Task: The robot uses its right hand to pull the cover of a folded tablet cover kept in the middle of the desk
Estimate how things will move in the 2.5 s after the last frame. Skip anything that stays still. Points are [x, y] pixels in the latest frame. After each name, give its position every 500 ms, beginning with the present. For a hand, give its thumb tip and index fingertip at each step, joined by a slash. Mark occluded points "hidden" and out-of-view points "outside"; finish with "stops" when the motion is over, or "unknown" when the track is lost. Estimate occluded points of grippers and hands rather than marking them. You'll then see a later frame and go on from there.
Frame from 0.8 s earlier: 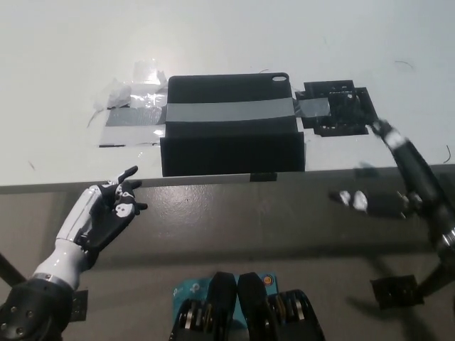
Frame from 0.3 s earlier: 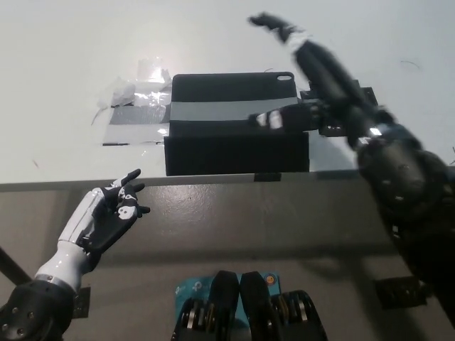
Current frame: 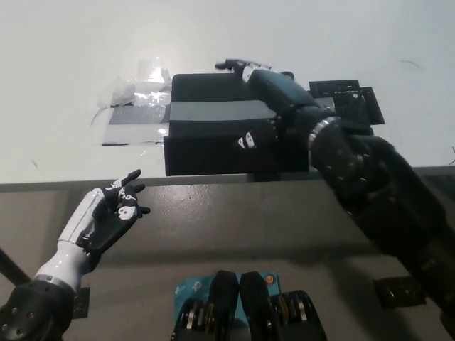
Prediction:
black tablet cover: [236, 125] [234, 125] [233, 125] [233, 134] [235, 147] [236, 147]
left robot hand: [131, 186]/[140, 171] [133, 184]/[141, 169] [134, 181]/[142, 166] [134, 174]/[143, 159] [133, 169]/[143, 153] [133, 170]/[143, 155]
right robot hand: [231, 145]/[216, 66] [245, 175]/[229, 108] [254, 199]/[235, 138] [262, 229]/[240, 169] [275, 267]/[259, 207] [279, 275]/[273, 216]

